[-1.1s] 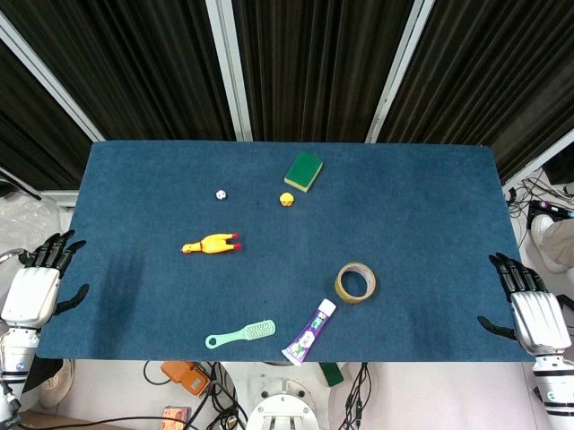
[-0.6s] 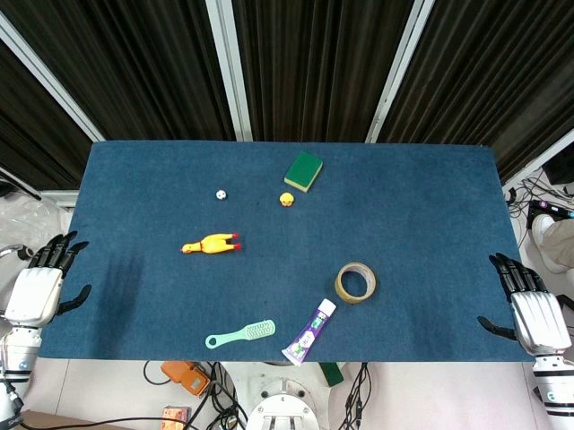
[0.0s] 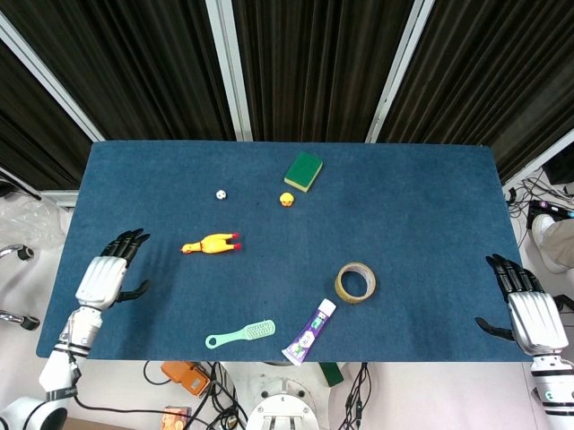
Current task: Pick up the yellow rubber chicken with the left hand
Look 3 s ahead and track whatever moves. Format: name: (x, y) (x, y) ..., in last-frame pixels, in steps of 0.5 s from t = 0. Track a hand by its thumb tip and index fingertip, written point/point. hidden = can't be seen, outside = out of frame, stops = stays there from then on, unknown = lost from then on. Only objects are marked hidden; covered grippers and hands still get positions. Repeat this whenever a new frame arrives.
yellow rubber chicken: (213, 244) (213, 244) (213, 244) (214, 243) (211, 243) (202, 245) (192, 243)
left robot hand: (147, 282)/(150, 235) (189, 269)/(197, 224) (206, 263)/(215, 228) (217, 259)/(225, 233) (217, 259)/(228, 238) (212, 259)/(223, 243) (204, 256)/(214, 239)

